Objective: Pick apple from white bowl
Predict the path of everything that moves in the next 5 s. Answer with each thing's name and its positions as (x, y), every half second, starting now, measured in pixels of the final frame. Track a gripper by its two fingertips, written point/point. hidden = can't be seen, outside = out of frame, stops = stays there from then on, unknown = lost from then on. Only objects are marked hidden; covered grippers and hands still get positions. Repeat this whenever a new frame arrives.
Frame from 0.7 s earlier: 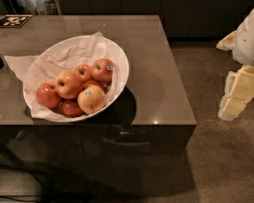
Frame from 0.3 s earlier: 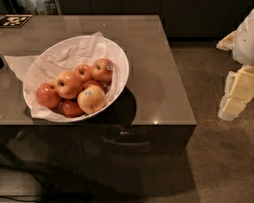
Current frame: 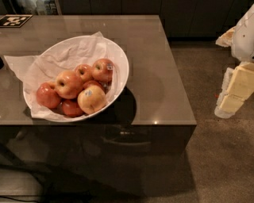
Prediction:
robot gripper with yellow fingers: (223, 115)/(217, 42) (191, 108)/(190, 32) (169, 102)/(171, 25) (151, 97)/(157, 21) (133, 92)/(140, 19) (119, 88)/(129, 19) (106, 89)/(116, 23) (84, 93)/(94, 31) (72, 97)/(82, 37) (67, 101)/(76, 42) (64, 102)/(73, 47)

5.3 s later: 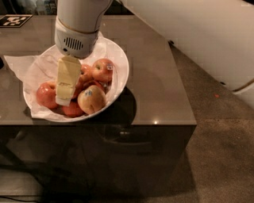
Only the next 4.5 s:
red-yellow apple: (69, 84) (69, 84) (69, 84) (69, 84) (69, 84) (72, 80) (73, 79) (73, 76) (72, 67) (63, 54)
robot gripper with yellow fingers: (63, 103)/(71, 50) (64, 105)/(73, 54) (66, 106)/(75, 57) (67, 104)/(75, 57) (69, 102)/(76, 62) (71, 96)/(75, 71) (70, 94)/(75, 71) (70, 92)/(75, 68) (70, 85)/(75, 59) (63, 74)/(68, 46)

